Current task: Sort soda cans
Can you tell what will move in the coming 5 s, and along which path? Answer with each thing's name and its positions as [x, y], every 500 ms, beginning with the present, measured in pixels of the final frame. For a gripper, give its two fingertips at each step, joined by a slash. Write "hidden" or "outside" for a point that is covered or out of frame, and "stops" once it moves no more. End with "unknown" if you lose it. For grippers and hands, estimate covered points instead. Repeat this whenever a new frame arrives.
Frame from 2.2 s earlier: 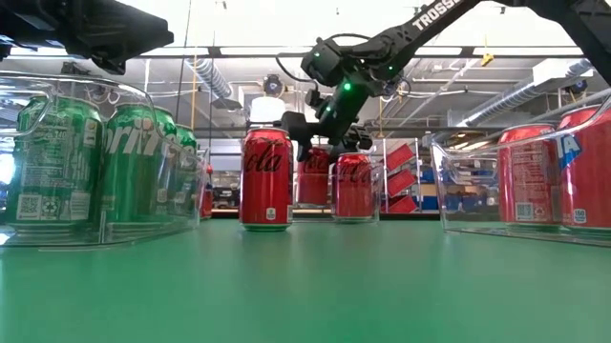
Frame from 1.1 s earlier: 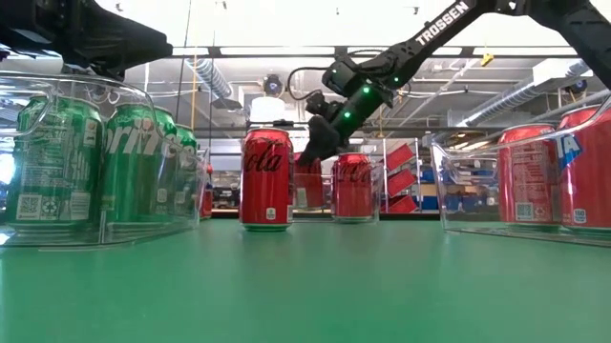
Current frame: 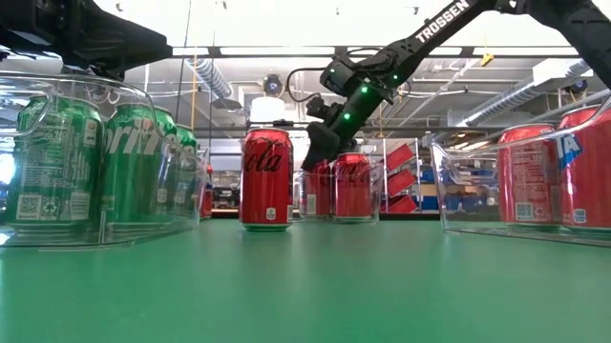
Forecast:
red Coca-Cola can: [266, 179] [266, 179] [266, 179] [266, 179] [266, 179] [277, 168] [295, 151] [309, 153] [316, 179] [319, 187] [320, 187]
robot's right gripper: [303, 167]/[316, 165] [282, 128]/[294, 132] [253, 96]/[257, 106] [247, 97]/[267, 111] [247, 136]/[267, 145] [254, 132]/[268, 139] [277, 89]/[293, 94] [297, 134]/[313, 132] [303, 162]/[320, 159] [301, 169]/[321, 165] [298, 148]/[320, 144]

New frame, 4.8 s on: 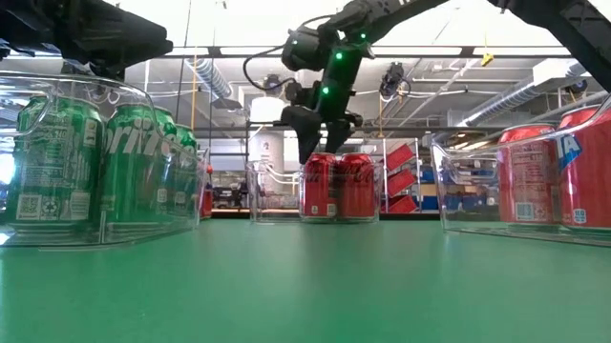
robot's left gripper: [173, 44]/[167, 30] [170, 31]/[166, 16] outside outside outside outside outside outside stops
robot's right gripper: [302, 163]/[325, 159] [262, 115]/[287, 121] [184, 83]/[215, 101] [176, 114]/[209, 129] [179, 138]/[212, 148] [177, 141]/[205, 151] [173, 158]/[203, 165] [171, 156]/[198, 163] [178, 164]/[191, 166] [162, 138]/[192, 148] [163, 166]/[196, 175]

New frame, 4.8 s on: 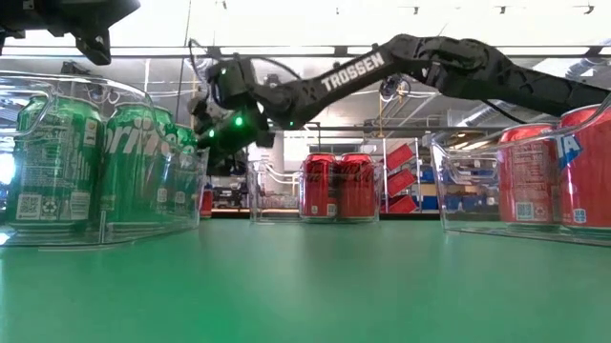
robot's left gripper: [141, 1]/outside [141, 2]/outside [141, 3]/outside [141, 3]/outside [141, 3]/outside [141, 3]/outside outside outside [128, 34]/[128, 34] [143, 37]/[143, 37] [170, 18]/[170, 17]
robot's right gripper: [159, 159]/[194, 169] [167, 158]/[195, 165] [166, 158]/[186, 163] [167, 134]/[185, 140] [163, 127]/[195, 139] [166, 135]/[196, 145] [184, 121]/[204, 122] [220, 95]/[220, 95] [200, 102]/[200, 102] [169, 116]/[169, 116] [251, 78]/[251, 78]

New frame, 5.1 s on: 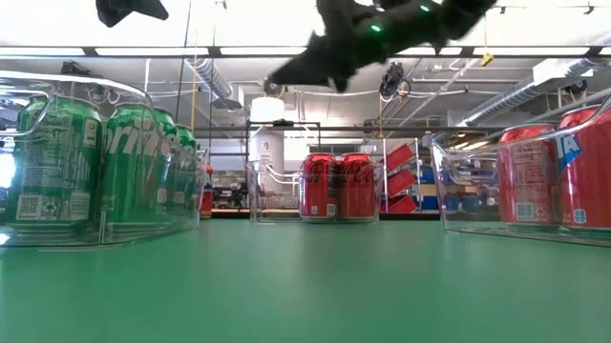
robot's left gripper: [170, 20]/[170, 19] [155, 96]/[156, 95] [166, 114]/[173, 109] [159, 142]/[171, 139] [162, 148]/[176, 143] [160, 151]/[175, 147] [161, 161]/[177, 157] [155, 160]/[170, 156] [159, 160]/[175, 155] [160, 160]/[175, 157] [159, 169]/[174, 166]
robot's right gripper: [272, 80]/[272, 80] [306, 81]/[306, 81] stops

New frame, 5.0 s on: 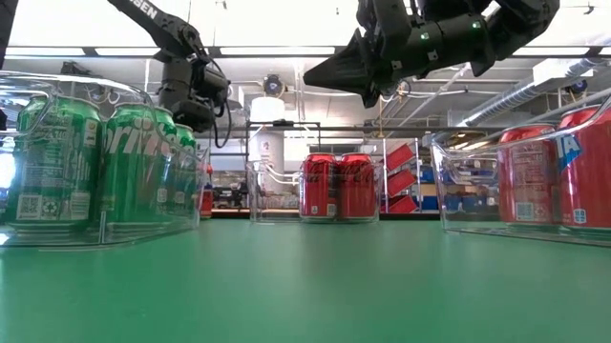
red Fanta can: hidden hidden hidden hidden hidden [239, 107] [255, 108] [266, 128] [266, 160] [263, 172] [262, 172]
robot's left gripper: [159, 169]/[174, 166] [164, 170]/[179, 168] [165, 167]/[181, 165] [164, 170]/[178, 168] [167, 146]/[176, 144] [208, 107]/[215, 100] [241, 74]/[243, 60] [257, 115]/[248, 103] [266, 130]/[254, 119] [258, 126]/[245, 111] [266, 72]/[254, 47]
robot's right gripper: [306, 79]/[306, 79] [306, 78]/[306, 78] [306, 81]/[306, 81] [307, 82]/[307, 82] [307, 81]/[307, 81] [318, 52]/[318, 52] [361, 33]/[361, 33] [370, 51]/[370, 51] stops

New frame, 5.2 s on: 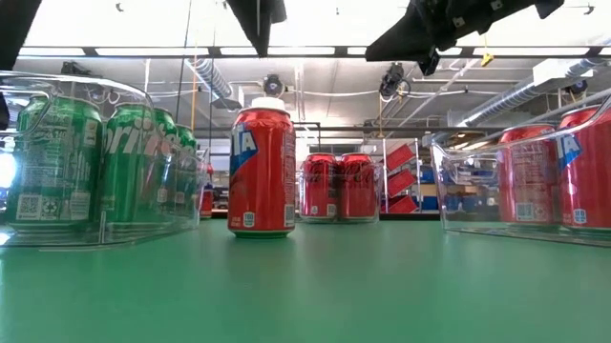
red Fanta can: [262, 172] [262, 172] [262, 172] [262, 172] [272, 171] [409, 49] [507, 69] [518, 114] [481, 147] [467, 174] [464, 177]
red Fanta can: [529, 177] [529, 177] [529, 177] [529, 177] [529, 177] [529, 177] [529, 177] [529, 177] [527, 178] [520, 179] [516, 179]
robot's left gripper: [263, 58]/[253, 40] [251, 32]/[249, 26] [215, 13]/[211, 7] [195, 28]/[190, 22] [203, 29]/[198, 22] [206, 23]/[201, 17] [207, 18]/[202, 11] stops
robot's right gripper: [366, 55]/[366, 55] [325, 68]/[326, 79] [261, 74]/[282, 98] [229, 118]/[259, 133] [246, 125]/[267, 137] outside/[391, 19] [472, 27]/[490, 44] [489, 80]/[515, 89] [443, 117]/[471, 120] [434, 147]/[462, 145] [432, 156]/[460, 154]

